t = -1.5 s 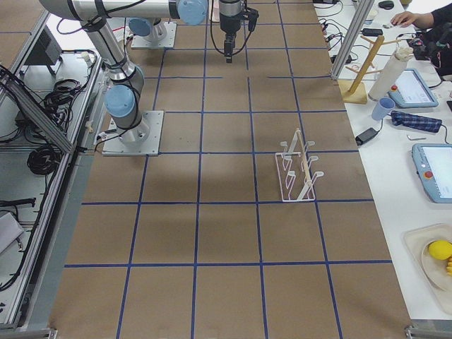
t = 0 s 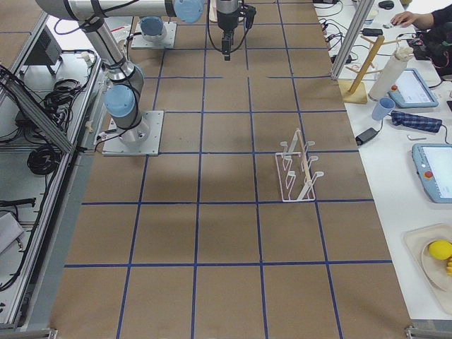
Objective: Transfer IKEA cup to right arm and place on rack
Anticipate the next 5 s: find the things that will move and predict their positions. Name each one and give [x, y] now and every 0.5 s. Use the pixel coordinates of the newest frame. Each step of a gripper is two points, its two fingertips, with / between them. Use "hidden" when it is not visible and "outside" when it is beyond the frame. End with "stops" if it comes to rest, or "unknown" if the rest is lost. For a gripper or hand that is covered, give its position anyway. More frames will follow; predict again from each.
robot's left gripper: outside outside outside outside outside/[230, 1] [236, 0]/[233, 2] outside outside outside outside outside
robot's right gripper: [231, 46]/[227, 60] [231, 40]/[228, 56] [235, 22]/[232, 42] outside/[241, 23] outside/[248, 10] outside/[249, 9] outside/[247, 9] outside/[244, 9] outside/[245, 7] stops

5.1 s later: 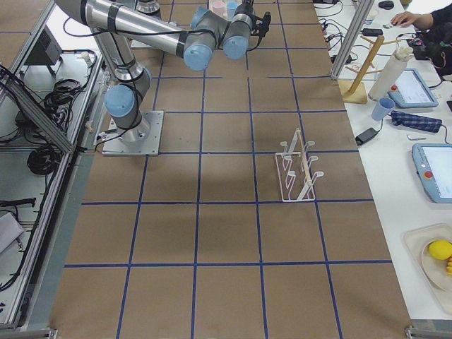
robot's left gripper: outside outside outside outside outside outside outside outside outside [244, 1]/outside outside
robot's right gripper: outside/[248, 7] outside/[247, 10] outside/[245, 7] outside/[241, 1] outside outside outside outside outside [259, 1]/[252, 16] [251, 32]/[247, 48]

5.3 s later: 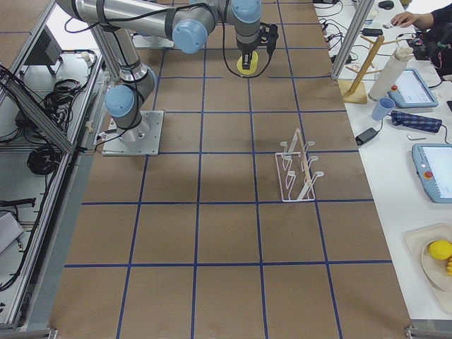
yellow cup: [247, 64] [259, 86] [272, 108] [278, 123] [280, 130] [282, 138] [282, 143] [281, 147] stops
robot's right gripper: [249, 51]/[247, 66] [259, 73]/[260, 86] [272, 96]/[274, 109] [281, 114]/[283, 127] [282, 122]/[285, 135] [282, 128]/[284, 141] [282, 133]/[285, 146] [283, 137]/[285, 150] [282, 137]/[285, 151] [279, 131]/[282, 149] [258, 99]/[257, 117]

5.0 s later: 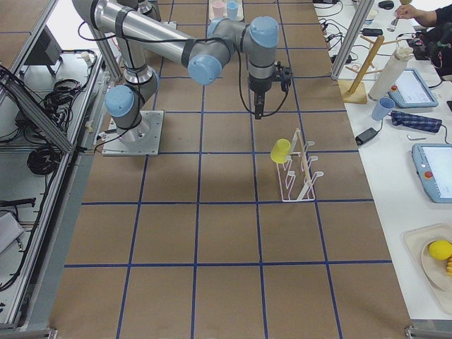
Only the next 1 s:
robot's right gripper: [259, 101]/[258, 119] [245, 69]/[243, 85] [238, 51]/[236, 66]

